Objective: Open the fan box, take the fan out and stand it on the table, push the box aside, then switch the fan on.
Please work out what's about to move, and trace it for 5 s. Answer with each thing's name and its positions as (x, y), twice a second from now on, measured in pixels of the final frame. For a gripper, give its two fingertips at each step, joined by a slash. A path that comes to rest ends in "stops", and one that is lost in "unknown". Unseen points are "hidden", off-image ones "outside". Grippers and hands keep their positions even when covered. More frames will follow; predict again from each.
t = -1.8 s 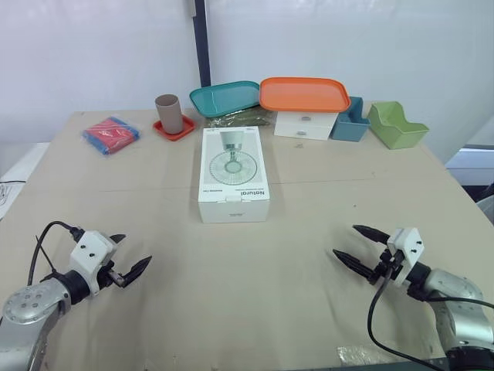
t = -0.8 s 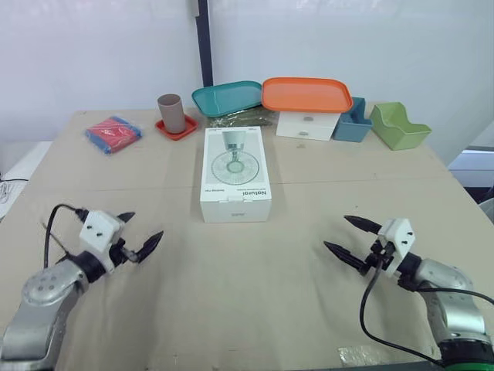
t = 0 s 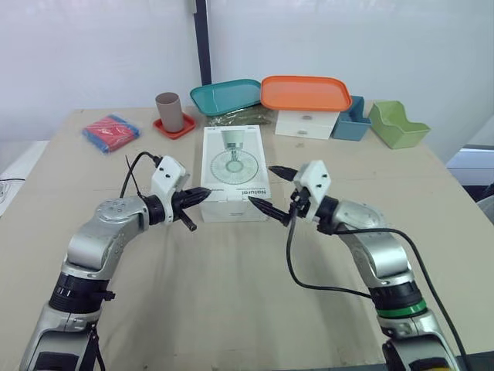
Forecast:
left gripper: (210, 190)/(211, 192) (217, 193)/(218, 195) (218, 193)/(220, 195) (219, 194)/(221, 196) (219, 194)/(221, 195) (218, 192)/(219, 193) (217, 191)/(218, 192) (216, 191)/(218, 192) (216, 190)/(218, 192) (216, 190)/(218, 192) (213, 186)/(214, 188)
right gripper: (248, 197)/(268, 168) (231, 204)/(245, 171) (232, 201)/(248, 169) (239, 182)/(257, 149) (245, 194)/(260, 160) (251, 242)/(256, 207) (259, 259)/(262, 225) (266, 252)/(275, 223) (256, 237)/(270, 212) (253, 239)/(267, 213) (248, 241)/(260, 217)

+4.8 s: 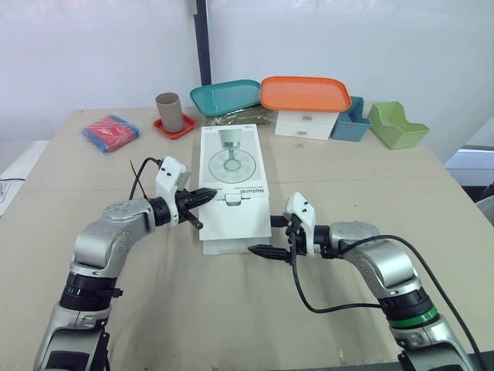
left gripper: (216, 190)/(218, 192) (208, 180)/(209, 182) (200, 170)/(201, 172) (192, 160)/(193, 162) (191, 152)/(193, 154) (206, 167)/(208, 169) (211, 175)/(213, 177) stops
right gripper: (247, 248)/(261, 220) (249, 231)/(259, 212) (251, 214)/(256, 203) (253, 195)/(254, 192) (250, 180)/(251, 177) (247, 189)/(249, 186) (242, 204)/(243, 201) (254, 208)/(255, 205) (272, 199)/(274, 196) (266, 190)/(268, 187) (263, 189)/(265, 186)

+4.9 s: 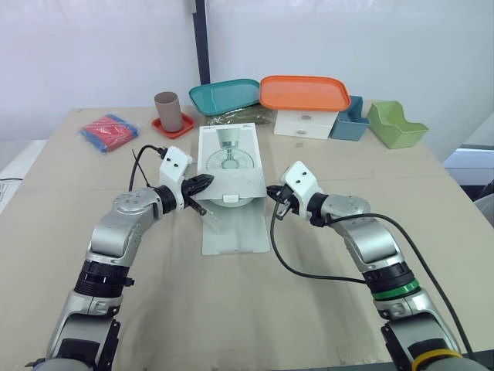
left gripper: (213, 176)/(215, 178) (214, 177)/(216, 178) (215, 178)/(217, 179) (214, 190)/(216, 192) (212, 211)/(213, 213) (211, 227)/(213, 228) (217, 219)/(218, 221) (225, 214)/(227, 216) (213, 218)/(215, 220) (194, 213)/(196, 215) (192, 193)/(193, 194)
right gripper: (265, 190)/(266, 187) (257, 184)/(258, 181) (249, 177)/(250, 174) (246, 176)/(247, 173) (246, 177)/(248, 174) stops

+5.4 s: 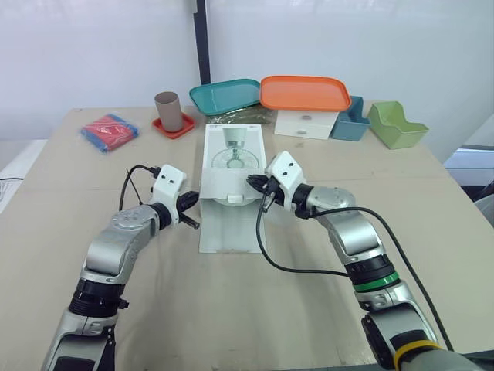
left gripper: (201, 193)/(202, 195) (199, 192)/(201, 193) (194, 189)/(197, 191) (188, 198)/(194, 200) (199, 214)/(208, 217) (228, 216)/(231, 215) (227, 210)/(229, 210) (230, 209)/(232, 208) (233, 207)/(235, 206) (236, 207)/(239, 207) (243, 221)/(246, 221)

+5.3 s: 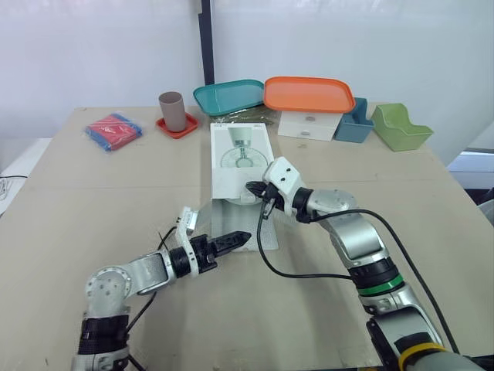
left gripper: (249, 234)/(252, 234) (248, 224)/(251, 224) (248, 214)/(251, 214) (247, 206)/(249, 205) (246, 204)/(249, 203) (247, 205)/(249, 204) (247, 204)/(249, 204) (245, 202)/(247, 201) (243, 200)/(245, 198) (243, 198)/(246, 196) (243, 196)/(246, 193)

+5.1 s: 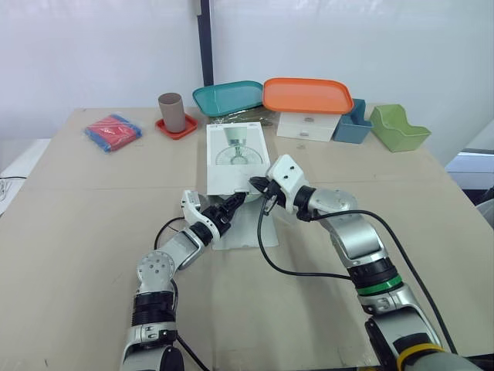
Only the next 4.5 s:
mint green desk fan: (240, 173) (241, 175) (235, 189) (237, 200) (238, 206) (238, 206) (238, 206) (237, 210) (235, 231) (235, 237)
left gripper: (243, 196)/(246, 192) (241, 202)/(243, 201) (233, 226)/(235, 224) (234, 241)/(236, 240) (227, 243)/(230, 241) (211, 224)/(212, 222) (220, 219)/(223, 216) (218, 227)/(222, 225) (212, 250)/(215, 247) (213, 256)/(216, 254)
right gripper: (249, 181)/(251, 178) (247, 183)/(249, 180) (245, 184)/(246, 181) (244, 185)/(245, 182) (243, 185)/(244, 182) (242, 185)/(244, 182) (241, 184)/(242, 181) stops

